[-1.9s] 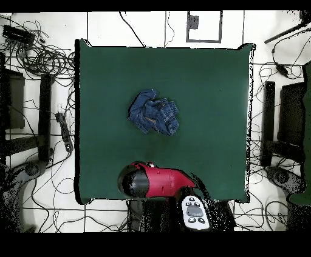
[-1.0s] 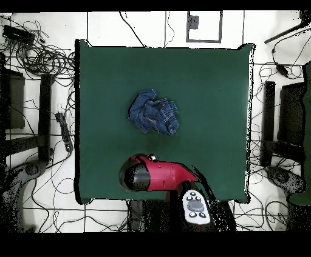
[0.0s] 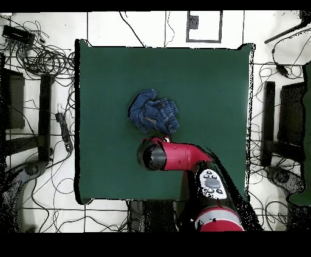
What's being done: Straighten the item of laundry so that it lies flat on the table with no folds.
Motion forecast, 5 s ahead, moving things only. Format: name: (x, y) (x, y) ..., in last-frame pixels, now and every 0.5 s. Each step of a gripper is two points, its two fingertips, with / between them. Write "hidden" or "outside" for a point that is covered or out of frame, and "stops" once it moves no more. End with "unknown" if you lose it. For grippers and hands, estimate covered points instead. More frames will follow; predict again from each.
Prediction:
blue denim jeans: (154, 112) (154, 112) (153, 112) (153, 111) (153, 110) (153, 108) (153, 107) (154, 107) (155, 107) (158, 111) (169, 124)
robot gripper: (153, 136)/(163, 137) (155, 131)/(165, 132) (156, 130)/(162, 130) (156, 125)/(160, 126) (155, 119)/(159, 120) (155, 112)/(159, 113) (158, 106)/(162, 106) (158, 103)/(162, 103) (158, 103)/(162, 103) (158, 111)/(162, 111) (163, 124)/(166, 124)

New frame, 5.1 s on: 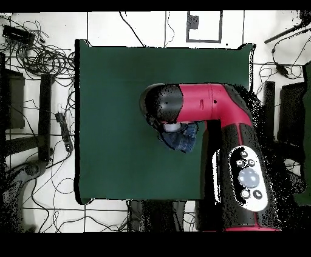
blue denim jeans: (171, 127) (179, 115) (181, 104) (180, 100) (180, 113) (188, 122) (189, 116) (192, 113) (191, 110) (201, 96) (198, 102)
robot gripper: (164, 127)/(168, 126) (171, 114)/(175, 113) (176, 102)/(180, 102) (174, 99)/(178, 99) (173, 115)/(177, 115) (179, 126)/(183, 126) (181, 121)/(185, 121) (183, 117)/(187, 117) (186, 114)/(190, 114) (195, 99)/(199, 99) (193, 106)/(197, 106)

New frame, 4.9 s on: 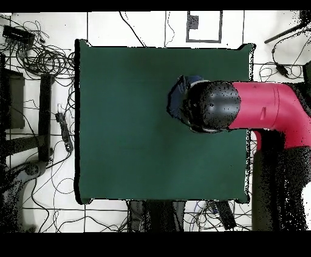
blue denim jeans: (197, 101) (199, 109) (199, 108) (200, 110) (200, 111) (192, 102) (180, 88) (179, 86) (180, 89) (183, 96) (182, 106)
robot gripper: (193, 104)/(197, 104) (193, 115)/(197, 115) (193, 114)/(197, 114) (194, 115)/(198, 115) (195, 116)/(199, 116) (186, 106)/(190, 106) (177, 90)/(181, 90) (176, 90)/(179, 90) (178, 105)/(182, 104) (181, 123)/(185, 122) (184, 135)/(188, 135)

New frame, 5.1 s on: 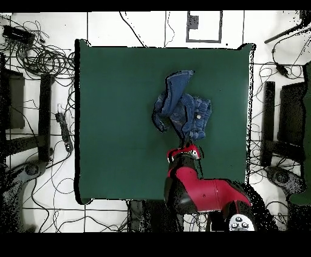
blue denim jeans: (182, 109) (181, 115) (179, 120) (177, 124) (177, 126) stops
robot gripper: (185, 137)/(189, 137) (186, 144)/(190, 143) (183, 148)/(187, 148) (178, 154)/(182, 153) (174, 157)/(187, 156) (175, 157)/(188, 155) (175, 154)/(188, 152) (175, 142)/(188, 141) (174, 121)/(187, 120) (170, 107)/(182, 105) (166, 102)/(179, 99)

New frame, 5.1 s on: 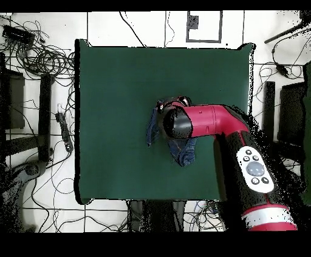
robot gripper: (166, 102)/(178, 99) (158, 110)/(170, 107) (155, 113)/(167, 110) (153, 115)/(165, 113) (146, 117)/(158, 115) (152, 111)/(165, 110) (158, 107)/(170, 107) (160, 109)/(172, 108) (170, 116)/(182, 115) (176, 119)/(185, 118) (177, 119)/(182, 118)

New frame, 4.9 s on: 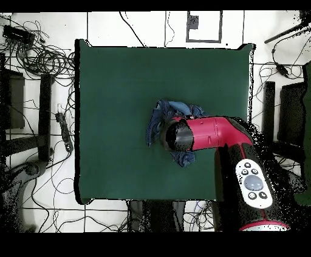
robot gripper: (178, 119)/(183, 119) (174, 117)/(178, 117) (152, 111)/(155, 112) (148, 112)/(152, 114) (146, 114)/(149, 116) (135, 117)/(138, 119) (131, 120)/(135, 122) (128, 121)/(132, 123) (120, 124)/(123, 126) (119, 126)/(123, 128) (120, 123)/(127, 128)

